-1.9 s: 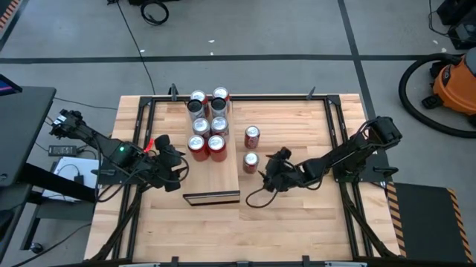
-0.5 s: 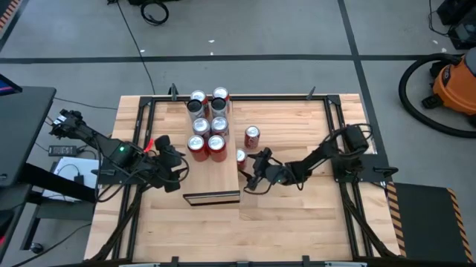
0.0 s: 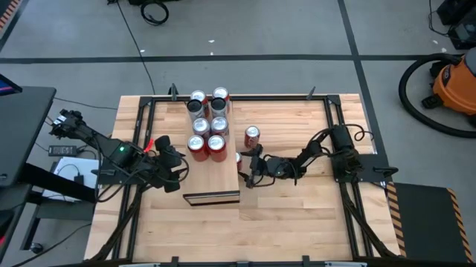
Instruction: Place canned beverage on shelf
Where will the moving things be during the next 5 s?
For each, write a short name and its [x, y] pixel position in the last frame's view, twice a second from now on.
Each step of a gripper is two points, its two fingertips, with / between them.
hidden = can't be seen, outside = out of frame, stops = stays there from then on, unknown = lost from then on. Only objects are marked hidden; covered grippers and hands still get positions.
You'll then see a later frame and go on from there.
red soda can: [235, 162] [235, 164] [242, 166] [250, 168] [259, 162] [242, 171] [224, 174] [225, 172] [225, 172] [225, 172] [221, 170]
robot's left gripper: [186, 156]/[188, 168] [186, 156]/[188, 168] [186, 157]/[188, 169] [186, 157]/[188, 169] [185, 162]/[187, 175] [192, 168]/[192, 181] [193, 168]/[193, 181] [193, 168]/[193, 181] [193, 168]/[193, 181] [201, 169]/[201, 182] [210, 169]/[210, 182]
robot's right gripper: [233, 170]/[237, 154] [228, 173]/[230, 154] [224, 172]/[226, 156] [240, 180]/[237, 165] [252, 171]/[250, 154] [236, 183]/[231, 164] [220, 186]/[215, 169] [218, 183]/[213, 162] [226, 180]/[221, 156] [240, 189]/[237, 167] [233, 193]/[229, 172]

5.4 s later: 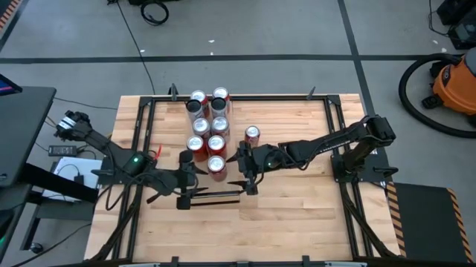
red soda can: [217, 168] [215, 170] [210, 172] [206, 174] [203, 173] [203, 172] [201, 174] stops
robot's left gripper: [209, 174]/[208, 187] [197, 174]/[197, 187] [195, 175]/[194, 188] [192, 175]/[191, 188] [190, 173]/[189, 186] [190, 173]/[189, 186] [191, 171]/[191, 184] [185, 171]/[184, 184] [182, 168]/[181, 181] stops
robot's right gripper: [228, 184]/[225, 163] [228, 186]/[225, 165] [222, 188]/[219, 167] [216, 189]/[213, 169] [210, 182]/[211, 161] [211, 186]/[211, 165] [212, 193]/[210, 173] [226, 185]/[225, 165] [247, 149]/[250, 132] [256, 138]/[261, 122] [264, 125]/[272, 112]

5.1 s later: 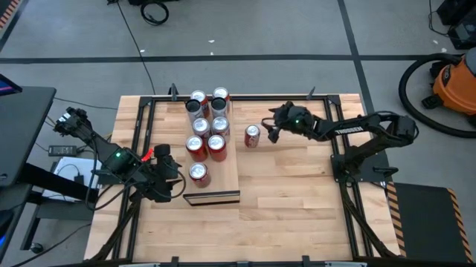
red soda can: [252, 137] [252, 136] [248, 144] [245, 161] [244, 164] [242, 166] [242, 166] [242, 164] [245, 170] [252, 180] [254, 182]
robot's right gripper: [261, 123]/[269, 110] [253, 124]/[258, 111] [249, 137]/[249, 124] [249, 157]/[246, 144] [251, 176]/[247, 163] [248, 171]/[248, 155] [241, 174]/[241, 156] [234, 173]/[234, 156] [236, 175]/[241, 162] [244, 184]/[252, 171] [243, 189]/[249, 170]

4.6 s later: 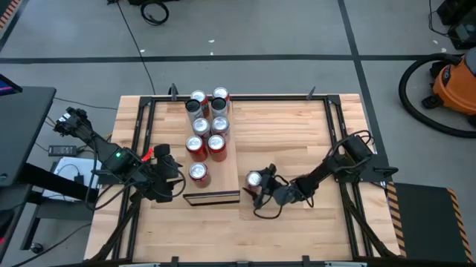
robot's right gripper: [242, 187]/[250, 172] [245, 187]/[251, 168] [248, 189]/[247, 169] [250, 193]/[244, 175] [252, 191]/[246, 175] [248, 180]/[250, 168] [247, 181]/[251, 167] [247, 182]/[247, 164] [258, 179]/[260, 162] [269, 187]/[269, 171] [262, 189]/[263, 171]

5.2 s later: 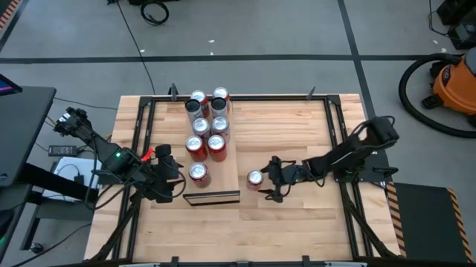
red soda can: [255, 180] [254, 172] [252, 164] [236, 167] [220, 171] stops
robot's left gripper: [184, 167]/[184, 180] [184, 167]/[184, 180] [184, 167]/[184, 180] [184, 167]/[185, 180] [184, 167]/[185, 180] [184, 167]/[184, 180] [181, 163]/[182, 176] [176, 156]/[177, 168] [172, 137]/[176, 147] [174, 134]/[175, 136] [176, 132]/[176, 132]
robot's right gripper: [258, 191]/[258, 172] [250, 187]/[252, 171] [251, 171]/[253, 154] [230, 179]/[229, 161] [217, 183]/[216, 164] [222, 179]/[221, 157] [230, 181]/[230, 159] [245, 166]/[246, 145] [271, 135]/[276, 115] [285, 124]/[292, 105] [296, 122]/[302, 106]

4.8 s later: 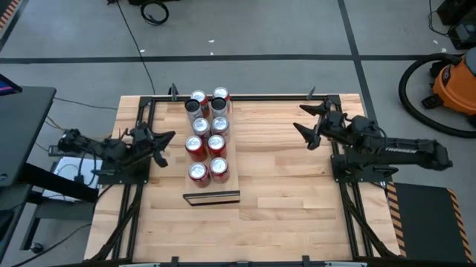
robot's right gripper: [293, 123]/[299, 106] [305, 121]/[311, 106] [308, 123]/[315, 108] [303, 128]/[309, 113] [298, 132]/[306, 117] [296, 135]/[303, 120] stops

